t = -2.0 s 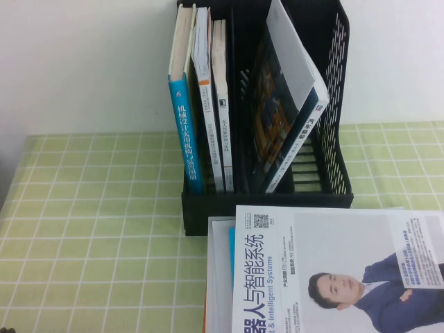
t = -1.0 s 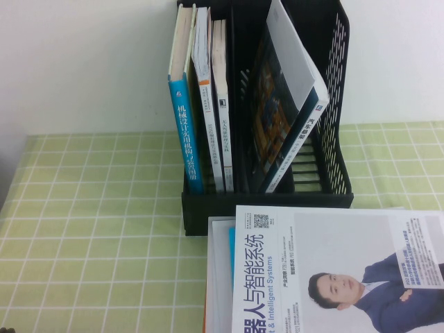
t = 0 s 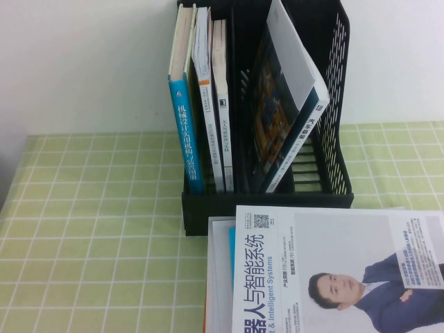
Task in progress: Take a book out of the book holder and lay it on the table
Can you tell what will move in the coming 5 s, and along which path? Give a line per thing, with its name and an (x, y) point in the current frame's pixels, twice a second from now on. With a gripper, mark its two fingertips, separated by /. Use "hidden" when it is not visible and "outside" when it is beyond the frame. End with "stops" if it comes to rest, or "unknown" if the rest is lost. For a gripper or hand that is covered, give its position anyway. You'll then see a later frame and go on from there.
robot's left gripper: outside outside (1, 185)/(1, 185) (159, 137)/(159, 137) (273, 71)/(273, 71) (311, 41)/(311, 41) (328, 59)/(328, 59) (344, 54)/(344, 54) (346, 56)/(346, 56) (314, 49)/(314, 49) (313, 48)/(313, 48)
robot's right gripper: outside outside outside outside (440, 173)/(440, 173) (386, 204)/(391, 202) (380, 207)/(390, 204) (380, 207)/(390, 204) (380, 208)/(390, 204) (355, 173)/(367, 166) (314, 138)/(328, 134)

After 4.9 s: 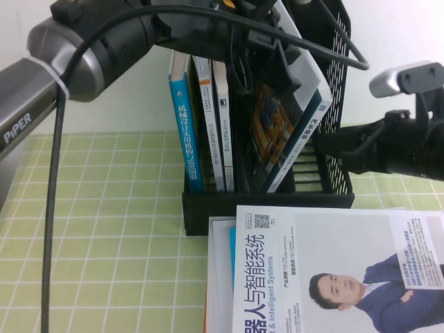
white and teal book: (288, 110) (288, 110) (286, 109) (280, 106) (290, 106) (291, 99) (296, 67) (256, 117) (341, 148) (379, 183) (364, 227)
thin booklet with picture cover: (281, 100) (280, 99) (269, 96) (257, 94) (251, 93) (250, 93) (244, 88) hidden (268, 90) (271, 92) (276, 94)
robot's left gripper: (304, 53)/(304, 53) (334, 39)/(334, 39) (307, 54)/(307, 54) (276, 47)/(276, 47) (274, 46)/(274, 46) (273, 48)/(273, 48) (223, 32)/(223, 32) outside (63, 149)/(63, 149) (63, 249)/(63, 249) (63, 246)/(63, 246)
robot's right gripper: (317, 143)/(331, 138) (307, 136)/(320, 132) (304, 137)/(317, 133) (288, 117)/(301, 113) (294, 127)/(308, 126) (292, 96)/(301, 94) (303, 58)/(310, 57) outside (411, 128)/(415, 114) (337, 180)/(339, 165) (322, 240)/(322, 227)

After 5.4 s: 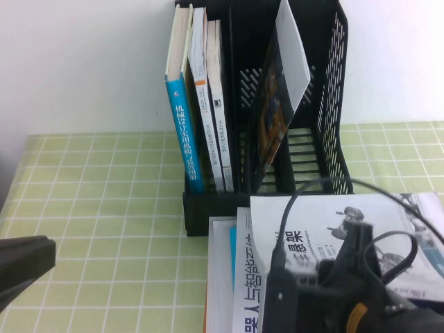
white and teal book: (352, 262) (352, 269) (352, 276) stops
robot's left gripper: (61, 246)/(61, 246) (64, 256)/(64, 256) (79, 297)/(79, 297) (64, 317)/(64, 317) (65, 317)/(65, 317) (65, 317)/(65, 317) (66, 319)/(66, 319) (73, 329)/(73, 329) outside outside outside
robot's right gripper: (320, 282)/(321, 270) outside/(323, 313) (285, 326)/(287, 309) outside outside outside outside outside outside outside outside

